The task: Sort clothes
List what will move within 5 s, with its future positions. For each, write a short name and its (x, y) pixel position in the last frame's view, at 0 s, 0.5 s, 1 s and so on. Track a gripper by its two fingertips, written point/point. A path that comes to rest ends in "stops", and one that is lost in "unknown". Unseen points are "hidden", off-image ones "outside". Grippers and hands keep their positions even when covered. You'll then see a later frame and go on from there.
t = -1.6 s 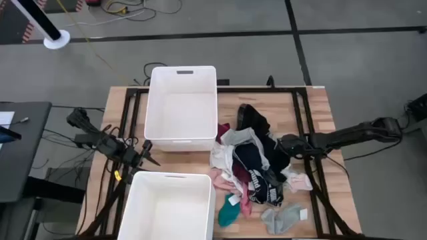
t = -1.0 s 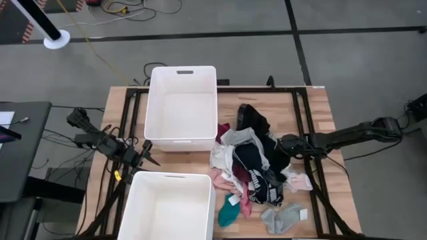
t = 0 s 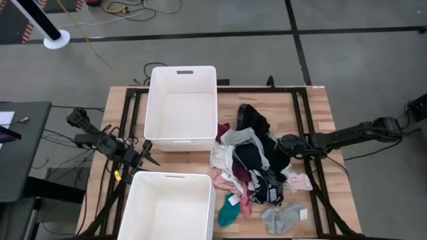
black socks: (275, 155) (275, 155) (275, 155) (275, 155) (275, 155) (275, 155) (274, 154) (274, 154) (273, 154) (267, 157) (263, 159)
navy Puma underwear: (252, 167) (252, 167) (252, 167) (252, 167) (252, 167) (252, 167) (251, 167) (250, 167) (250, 167) (245, 167) (242, 167)
pale pink underwear: (296, 178) (296, 178) (296, 178) (296, 178) (296, 178) (296, 178) (295, 178) (295, 177) (294, 176) (290, 174) (286, 174)
robot's right gripper: (265, 166)/(264, 160) (265, 166)/(264, 160) (265, 166)/(264, 160) (265, 166)/(264, 160) (265, 166)/(264, 160) (265, 166)/(264, 160) (265, 166)/(264, 160) (264, 164)/(263, 158) (263, 162)/(263, 156) (260, 160)/(259, 154) (259, 159)/(258, 153)

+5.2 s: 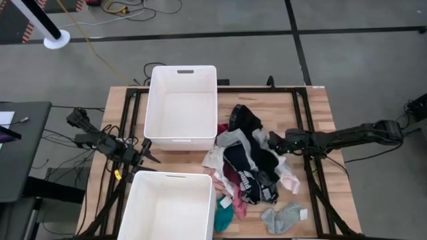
pale pink underwear: (286, 174) (276, 156) (282, 158) (284, 154) stops
robot's left gripper: (161, 163)/(158, 170) (162, 160)/(159, 168) (162, 160)/(159, 168) (161, 159)/(159, 167) (161, 159)/(159, 167) (161, 159)/(158, 167) (157, 155)/(154, 163) (155, 156)/(152, 164) (147, 146)/(144, 155) (156, 154)/(153, 164) (171, 167)/(168, 176)
robot's right gripper: (258, 157)/(257, 152) (259, 146)/(257, 139) (266, 142)/(267, 136) (275, 117)/(279, 113) (284, 114)/(287, 111) (278, 100)/(282, 98) (257, 121)/(259, 116) (258, 159)/(257, 149) (253, 167)/(253, 157) (258, 162)/(259, 154) (255, 159)/(256, 150)

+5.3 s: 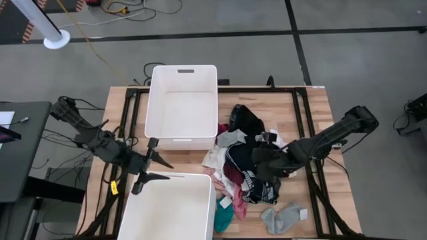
black socks: (262, 153) (254, 153) (246, 162) (245, 160) (243, 159) (228, 143) (214, 127) (192, 100) (177, 89) (175, 102) (176, 109)
robot's left gripper: (174, 169)/(171, 178) (199, 158)/(197, 168) (232, 151)/(228, 169) (252, 153)/(248, 170) (248, 160)/(248, 160) (237, 145)/(237, 146) (220, 116)/(220, 116) (188, 79)/(188, 79) (179, 73)/(179, 73) (174, 93)/(174, 93) (173, 94)/(174, 97)
robot's right gripper: (254, 154)/(254, 149) (246, 151)/(246, 151) (243, 152)/(243, 152) (245, 157)/(245, 157) (249, 165)/(249, 164) (259, 168)/(259, 154) (262, 171)/(263, 159) (261, 172)/(262, 161) (262, 175)/(262, 164) stops

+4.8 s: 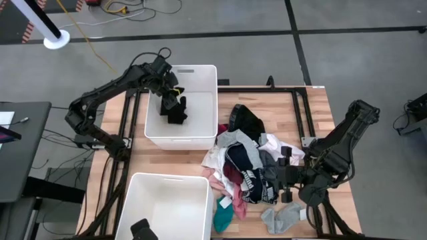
robot's left gripper: (173, 96)/(174, 97) (174, 86)/(177, 93) (177, 82)/(180, 91) (168, 112)/(167, 125) (178, 167)/(173, 179) (184, 193)/(178, 205) (183, 196)/(176, 208) (183, 196)/(176, 208) (185, 192)/(179, 204) (193, 182)/(188, 194) (194, 181)/(190, 193)
robot's right gripper: (262, 177)/(263, 166) (262, 176)/(262, 165) (262, 177)/(262, 166) (261, 177)/(262, 166) (255, 193)/(253, 182) (241, 199)/(239, 190) (237, 190)/(235, 184) (236, 187)/(236, 187) (240, 188)/(240, 188) stops

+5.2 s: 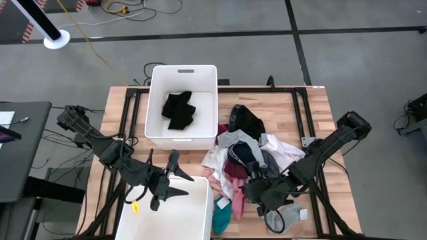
rose pink underwear: (238, 199) (231, 201) (230, 178) (230, 152) (221, 163) (201, 150) (174, 175) (160, 192) (161, 199) (162, 203) (164, 202)
robot's left gripper: (194, 181)/(189, 193) (201, 174)/(196, 186) (211, 160)/(207, 173) (232, 135)/(232, 148) (223, 138)/(223, 138) (183, 144)/(183, 144) (139, 169)/(139, 169) (161, 193)/(161, 193) (162, 199)/(162, 199) (165, 190)/(162, 197) (171, 191)/(164, 206)
robot's right gripper: (239, 189)/(239, 189) (231, 186)/(231, 186) (224, 150)/(224, 150) (224, 143)/(224, 143) (226, 150)/(226, 149) (233, 155)/(232, 151) (243, 157)/(242, 153) (246, 167)/(245, 162) (246, 171)/(245, 167) (244, 173)/(243, 166) (241, 178)/(240, 166)

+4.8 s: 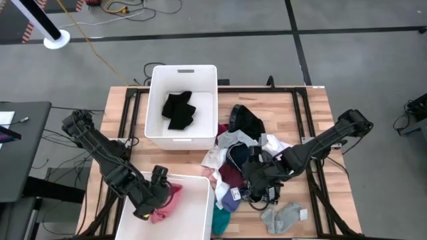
navy Puma underwear: (245, 167) (245, 167) (246, 166) (246, 165) (246, 164) (240, 151) (237, 139) (235, 130) (223, 118) (207, 105) (190, 92)
robot's left gripper: (169, 189)/(162, 203) (175, 194)/(166, 209) (193, 172)/(185, 188) (207, 153)/(199, 170) (218, 141)/(210, 158) (234, 133)/(229, 148) (239, 134)/(234, 146) (234, 131)/(234, 132) (217, 98)/(217, 98) (202, 76)/(202, 76) (187, 75)/(187, 75)
robot's right gripper: (243, 177)/(242, 164) (242, 174)/(242, 163) (244, 170)/(244, 170) (243, 170)/(243, 170) (242, 156)/(242, 156) (241, 133)/(241, 133) (241, 115)/(241, 115) (243, 121)/(244, 121) (253, 132)/(254, 123) (256, 146)/(257, 137) (261, 162)/(262, 153)

